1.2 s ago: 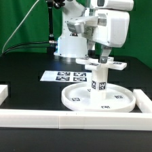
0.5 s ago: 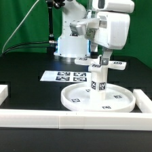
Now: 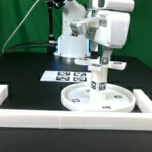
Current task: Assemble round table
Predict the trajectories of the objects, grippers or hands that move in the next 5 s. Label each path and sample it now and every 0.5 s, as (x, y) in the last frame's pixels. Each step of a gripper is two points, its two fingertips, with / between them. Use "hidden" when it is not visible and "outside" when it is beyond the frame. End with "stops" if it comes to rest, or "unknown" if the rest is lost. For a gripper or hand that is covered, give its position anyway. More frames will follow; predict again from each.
gripper: (103, 63)/(94, 58) (103, 61)/(91, 57) (105, 61)/(92, 57) (104, 65)/(93, 59) (103, 65)/(92, 59) (109, 61)/(95, 56) (108, 65)/(95, 59) (107, 66)/(94, 60) (104, 66)/(95, 61) (102, 65)/(96, 62) (99, 64)/(103, 62)

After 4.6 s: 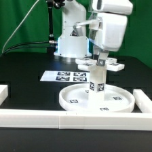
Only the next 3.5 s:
gripper: (101, 65)/(97, 62) (98, 63)/(104, 62) (95, 63)/(108, 63) (94, 62)/(109, 63) (93, 62)/(110, 64) (94, 61)/(108, 64) (97, 61)/(105, 64) (97, 58)/(107, 63)

